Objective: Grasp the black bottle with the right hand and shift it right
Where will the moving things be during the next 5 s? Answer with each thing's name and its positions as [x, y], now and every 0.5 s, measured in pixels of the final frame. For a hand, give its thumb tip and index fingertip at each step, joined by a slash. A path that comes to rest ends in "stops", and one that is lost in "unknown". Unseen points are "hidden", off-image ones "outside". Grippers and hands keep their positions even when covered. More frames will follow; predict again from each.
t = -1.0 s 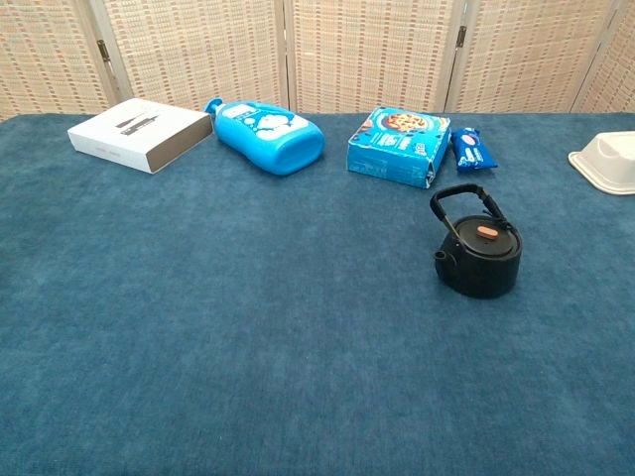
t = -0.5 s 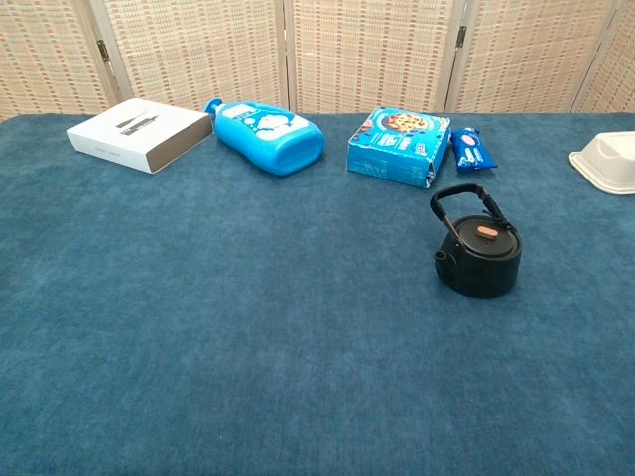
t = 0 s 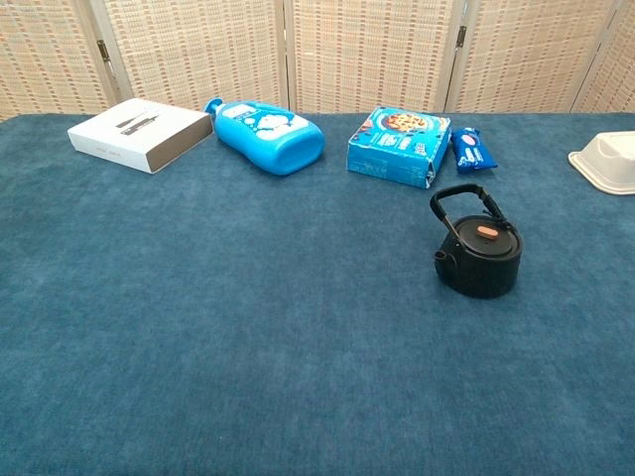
black kettle with handle: [478, 248] [478, 248] [478, 248] [478, 248] [479, 248] [483, 251] [489, 258] stops
five-fingered robot hand: outside [525, 171]/[479, 150] [484, 177]/[454, 174] [455, 193]/[435, 193] [465, 197]/[449, 198] [516, 198]/[494, 193] [569, 274]/[505, 212] [570, 293]/[522, 246] [564, 296]/[524, 257] [553, 297]/[519, 267] [547, 301]/[515, 270]

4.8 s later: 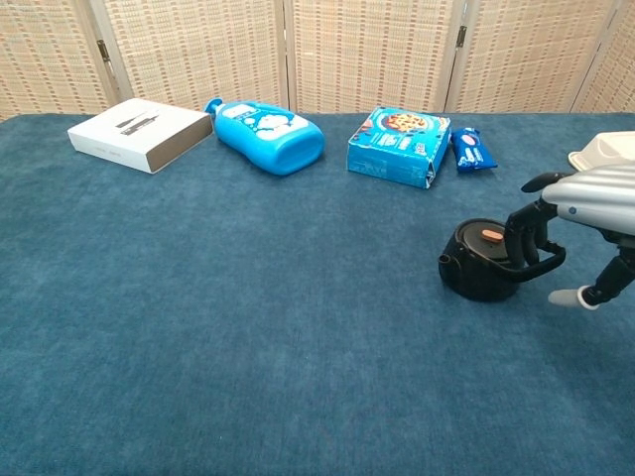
black kettle with handle: [490, 260] [490, 260] [490, 260] [490, 260] [487, 262] [491, 268] [512, 265] [531, 255] [548, 254] [565, 256] [553, 246]
five-fingered robot hand: [550, 297]/[517, 268] [544, 305]/[513, 273] [551, 322]/[518, 290] [544, 321]/[536, 296] [526, 310]/[543, 272] [524, 303]/[550, 250] [538, 280]/[569, 223] [548, 259]/[587, 201] [551, 253]/[600, 198] [548, 239]/[610, 199] [532, 209]/[597, 195]

